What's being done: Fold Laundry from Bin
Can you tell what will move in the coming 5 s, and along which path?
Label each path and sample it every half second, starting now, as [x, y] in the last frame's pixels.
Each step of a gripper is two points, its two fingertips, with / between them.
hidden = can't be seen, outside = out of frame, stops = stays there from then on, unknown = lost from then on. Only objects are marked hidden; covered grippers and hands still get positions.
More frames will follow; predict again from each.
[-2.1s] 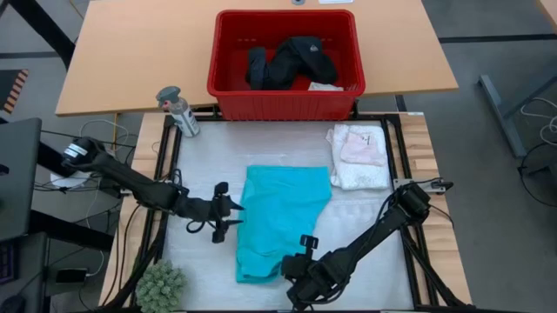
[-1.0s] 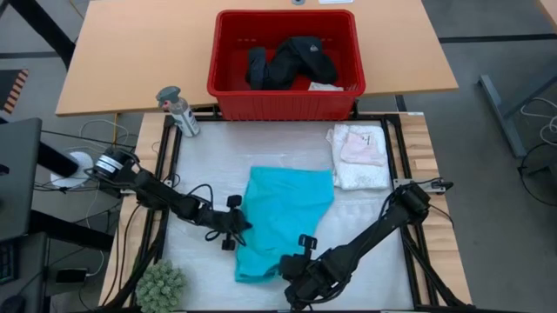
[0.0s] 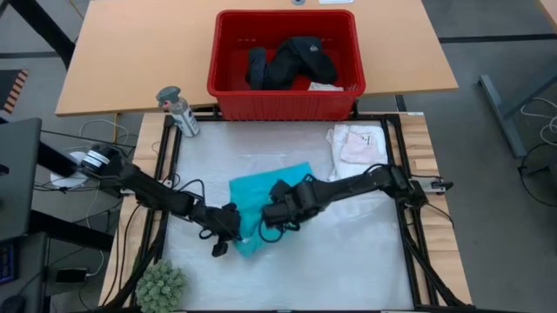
turquoise shorts: [272, 206] [278, 186] [285, 166] [290, 150] [291, 146] stops
robot's left gripper: [242, 241]/[242, 241] [233, 234]/[233, 234] [233, 230]/[233, 230] [233, 230]/[233, 230] [232, 233]/[232, 233] [227, 232]/[227, 232] [225, 227]/[225, 227] [225, 226]/[225, 226] [225, 224]/[225, 224] [229, 212]/[229, 212] [249, 175]/[249, 175]
robot's right gripper: [293, 199]/[293, 199] [278, 171]/[279, 171] [282, 147]/[283, 146] [302, 126]/[305, 126] [295, 130]/[306, 120] [256, 149]/[266, 139] [253, 151]/[263, 143] [262, 150]/[263, 149] [259, 125]/[260, 125] [258, 124]/[266, 119] [279, 120]/[288, 110]

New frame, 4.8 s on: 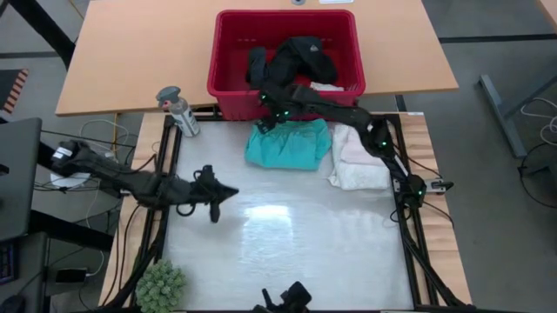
turquoise shorts: [288, 144] [288, 145] [288, 146] [285, 161] [280, 187] [275, 212] [272, 223] [272, 223] [271, 216] stops
robot's left gripper: [239, 192]/[239, 192] [268, 157]/[268, 157] [294, 155]/[294, 155] [287, 194]/[287, 194] [263, 244]/[263, 244] [260, 247]/[260, 247] [260, 247]/[260, 247] [261, 246]/[261, 246] [261, 245]/[261, 245] [263, 219]/[263, 219] [248, 228]/[243, 235]
robot's right gripper: [266, 121]/[276, 115] [303, 120]/[311, 110] [332, 116]/[337, 111] [336, 137]/[336, 137] [321, 188]/[323, 185] [263, 204]/[266, 192] [251, 202]/[254, 192] [251, 194]/[251, 194] [266, 181]/[267, 177] [291, 177]/[296, 166] [284, 203]/[286, 192]

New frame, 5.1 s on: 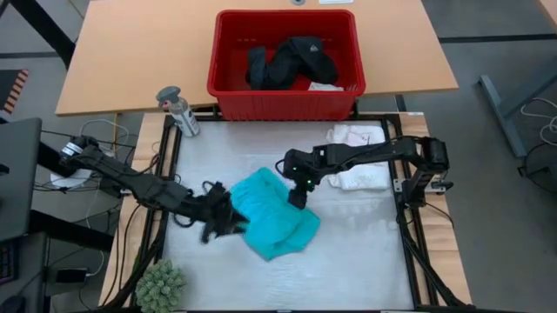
robot's left gripper: [251, 221]/[248, 229] [242, 182]/[246, 188] [237, 176]/[241, 183] [234, 177]/[238, 183] [232, 181]/[236, 187] [237, 186]/[240, 192] [240, 191]/[243, 195] [242, 194]/[246, 198] stops
robot's right gripper: [288, 203]/[293, 192] [305, 224]/[317, 219] [291, 239]/[301, 242] [299, 245]/[310, 248] [297, 234]/[307, 238] [297, 237]/[307, 242] [300, 234]/[310, 238] [285, 232]/[293, 238] [287, 235]/[295, 240] [280, 230]/[287, 235] [279, 222]/[287, 229]

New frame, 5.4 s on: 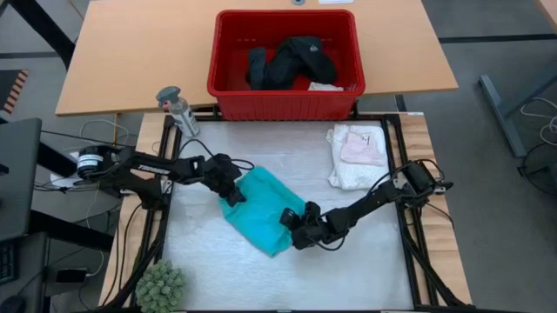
turquoise shorts: [265, 210] [287, 198] [312, 179] [336, 154] [355, 132] [360, 135] [359, 147] [361, 152] [365, 154] stops
robot's left gripper: [245, 199]/[246, 201] [260, 199]/[260, 199] [286, 164]/[286, 164] [329, 140]/[329, 140] [347, 124]/[347, 124] [347, 122]/[347, 122] [337, 140]/[337, 140] [337, 132]/[338, 137] [330, 115]/[331, 119] [312, 127]/[310, 131] [282, 132]/[280, 139]
robot's right gripper: [285, 222]/[286, 223] [299, 216]/[300, 216] [330, 181]/[331, 182] [349, 151]/[350, 151] [365, 124]/[366, 124] [382, 129]/[383, 129] [384, 156]/[387, 156] [379, 158]/[393, 159] [362, 135]/[375, 137] [349, 128]/[352, 128] [354, 139]/[357, 139]

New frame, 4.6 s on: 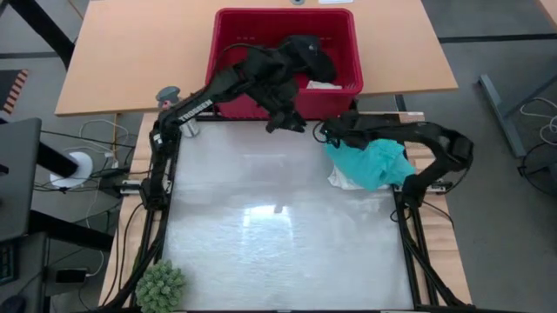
turquoise shorts: [366, 156] [366, 156] [366, 155] [366, 155] [366, 155] [367, 155] [361, 156] [350, 158] [346, 160] stops
folded white cloth: [359, 157] [359, 157] [359, 157] [359, 157] [359, 157] [359, 157] [353, 159] [341, 162] [336, 163] stops
robot's left gripper: [306, 126]/[304, 132] [275, 136]/[273, 143] [244, 135]/[240, 145] [247, 157]/[243, 168] [249, 160]/[246, 170] [249, 160]/[246, 170] [247, 161]/[244, 172] [258, 165]/[255, 174] [283, 171]/[280, 179] [289, 167]/[287, 175] [287, 166]/[285, 174]
robot's right gripper: [352, 130]/[352, 130] [354, 135]/[357, 135] [360, 139]/[363, 138] [372, 173]/[374, 169] [363, 190]/[373, 174] [370, 186]/[377, 171] [360, 184]/[361, 183] [314, 167]/[319, 162] [348, 170]/[362, 166] [349, 153]/[362, 154] [348, 144]/[361, 145]

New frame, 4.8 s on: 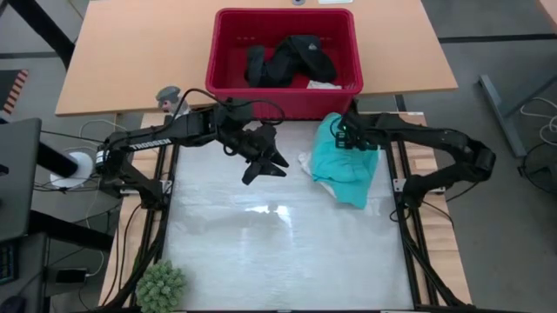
robot's left gripper: [287, 167]/[285, 174] [286, 168]/[284, 175] [286, 166]/[284, 173] [286, 165]/[285, 173] [286, 164]/[284, 173] [293, 150]/[292, 159] [315, 152]/[314, 159] [326, 155]/[326, 162] [325, 161]/[325, 167] stops
robot's right gripper: [349, 144]/[362, 144] [347, 150]/[355, 150] [357, 144]/[358, 144] [371, 171]/[373, 172] [365, 179]/[370, 179] [370, 170]/[381, 172] [368, 160]/[378, 162] [369, 132]/[379, 137] [361, 139]/[370, 143] [362, 157]/[368, 159] [380, 154]/[384, 156]

